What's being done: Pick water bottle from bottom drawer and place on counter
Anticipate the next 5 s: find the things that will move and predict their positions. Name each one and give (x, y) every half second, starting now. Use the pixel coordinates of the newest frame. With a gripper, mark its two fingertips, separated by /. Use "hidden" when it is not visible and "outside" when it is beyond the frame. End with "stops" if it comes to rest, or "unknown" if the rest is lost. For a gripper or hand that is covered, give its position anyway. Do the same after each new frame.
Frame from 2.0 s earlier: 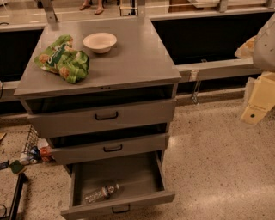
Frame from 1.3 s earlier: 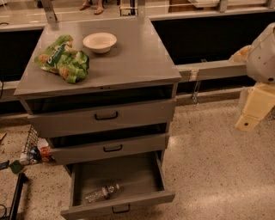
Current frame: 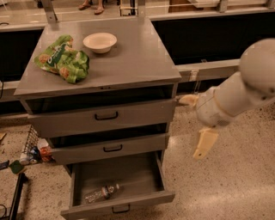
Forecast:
robot gripper: (180, 101)/(196, 157) (151, 124)/(168, 175) (141, 133)/(155, 183) (138, 141)/(150, 191) (131, 154)/(139, 199) (130, 154)/(137, 196) (129, 153)/(135, 193) (125, 153)/(132, 188) (125, 150)/(130, 184) (121, 157)/(125, 190) (120, 160)/(123, 192)

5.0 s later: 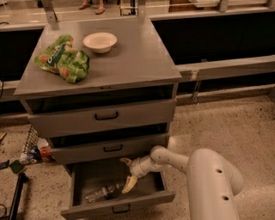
robot gripper: (120, 160)/(123, 192) (120, 162)/(122, 194) (121, 166)/(120, 198) (119, 165)/(117, 196) (114, 163)/(113, 194) (110, 163)/(111, 193) (107, 164)/(110, 195) (115, 158)/(116, 186) (120, 160)/(122, 192) (123, 163)/(127, 201) (124, 164)/(128, 202)

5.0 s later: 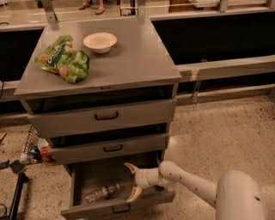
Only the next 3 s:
robot gripper: (124, 164)/(128, 202) (128, 164)/(131, 196) (125, 166)/(127, 179) (135, 158)/(135, 160) (135, 155)/(136, 159) (136, 154)/(136, 167) (135, 155)/(135, 163)

